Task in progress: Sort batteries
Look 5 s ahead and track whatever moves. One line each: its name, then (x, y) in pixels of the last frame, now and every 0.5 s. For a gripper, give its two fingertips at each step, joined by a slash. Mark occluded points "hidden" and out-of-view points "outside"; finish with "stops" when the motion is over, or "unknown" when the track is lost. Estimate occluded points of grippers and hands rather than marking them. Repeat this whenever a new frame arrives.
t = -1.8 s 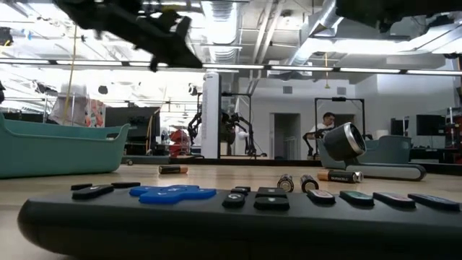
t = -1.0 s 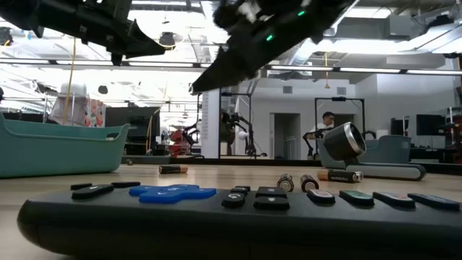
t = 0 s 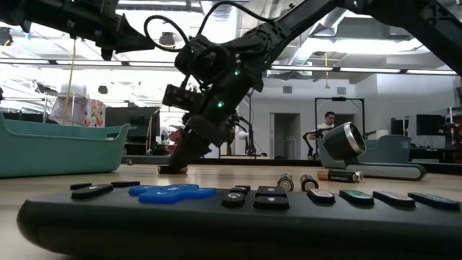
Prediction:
black and copper AA battery: (173, 170) (174, 170) (173, 170) (140, 142) (107, 114) (74, 86) hidden hidden hidden hidden hidden
robot's left gripper: (155, 46)/(155, 46) (155, 46)/(155, 46) (155, 46)/(155, 46) (155, 46)/(155, 46) (155, 44)/(155, 44) (156, 38)/(156, 38) (150, 35)/(150, 35) (147, 38)/(147, 38) (147, 39)/(147, 39) (155, 48)/(155, 48) (157, 49)/(157, 49)
robot's right gripper: (169, 176)/(170, 172) (177, 181)/(177, 179) (176, 181)/(176, 180) (169, 150)/(169, 150) (104, 74)/(106, 75) (80, 91)/(83, 91) (72, 91)/(84, 94) (129, 85)/(136, 89) (215, 99)/(218, 104) (260, 113)/(249, 115) (302, 145)/(277, 140)

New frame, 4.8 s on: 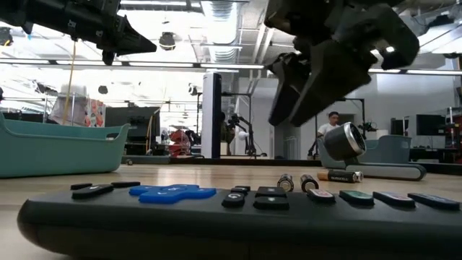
robot's left gripper: (157, 49)/(157, 49) (157, 49)/(157, 49) (157, 51)/(157, 51) (159, 39)/(159, 39) (160, 30)/(160, 30) stops
robot's right gripper: (294, 126)/(272, 125) (285, 142)/(265, 136) (365, 110)/(346, 112) outside outside outside outside outside outside outside outside

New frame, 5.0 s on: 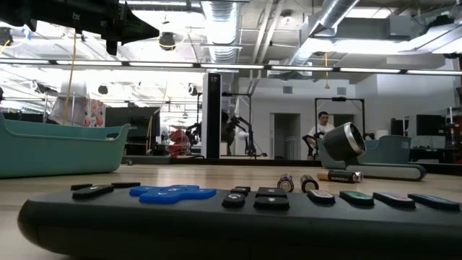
black and copper AA battery: hidden hidden hidden hidden hidden hidden (436, 129) (353, 119) (304, 106) (325, 99) hidden
robot's left gripper: (160, 33)/(160, 33) (160, 32)/(160, 32) (160, 33)/(160, 33) (160, 34)/(160, 34) (160, 34)/(160, 34) (160, 34)/(160, 34) (160, 35)/(160, 35) (160, 37)/(160, 37) (158, 48)/(158, 48) (158, 55)/(158, 55) (160, 58)/(160, 58)
robot's right gripper: outside outside outside outside outside outside outside (317, 133)/(318, 131) (293, 100)/(295, 100) (345, 119)/(348, 118) (345, 122)/(355, 118)

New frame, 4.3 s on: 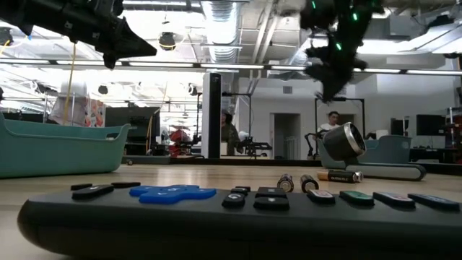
robot's left gripper: (157, 52)/(157, 52) (160, 57)/(160, 57) (157, 80)/(157, 80) (139, 116)/(143, 116) (118, 138)/(126, 140) (105, 147)/(117, 148) (104, 158)/(116, 159) (103, 159)/(114, 161) (107, 161)/(119, 161) (108, 161)/(120, 161) (110, 159)/(123, 159)
robot's right gripper: (325, 104)/(327, 103) (349, 124)/(355, 122) (326, 115)/(338, 112) (278, 93)/(289, 93) (275, 110)/(284, 112) (272, 93)/(281, 95) (274, 88)/(283, 90) stops

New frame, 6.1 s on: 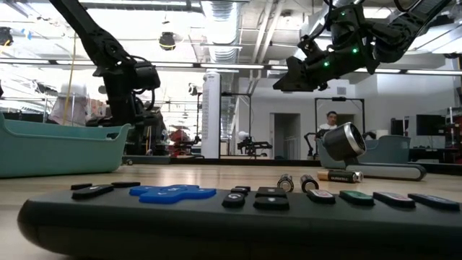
robot's left gripper: (125, 152)/(137, 151) (112, 155)/(125, 155) (110, 165)/(123, 167) (117, 167)/(120, 167) (117, 158)/(119, 159) (160, 119)/(163, 119) (235, 92)/(237, 91) (304, 104)/(306, 102) (334, 122)/(336, 121) (326, 123)/(328, 122) (325, 129)/(327, 127)
robot's right gripper: (272, 88)/(281, 90) (272, 89)/(281, 91) (273, 91)/(281, 93) (273, 92)/(282, 94) (273, 92)/(281, 94) (275, 82)/(284, 84) (287, 31)/(293, 37) outside stops

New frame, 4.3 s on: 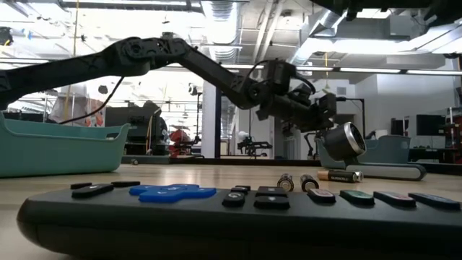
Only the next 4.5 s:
robot's left gripper: (330, 126)/(332, 125) (326, 126)/(328, 125) (324, 129)/(328, 127) (322, 126)/(328, 122) (319, 102)/(319, 102) (293, 80)/(293, 80) (197, 112)/(198, 112) (161, 128)/(173, 129) (138, 138)/(154, 140) (130, 144)/(147, 146)
robot's right gripper: outside outside outside outside outside/(309, 3) outside/(316, 7) outside/(309, 6) (302, 0)/(305, 8) stops

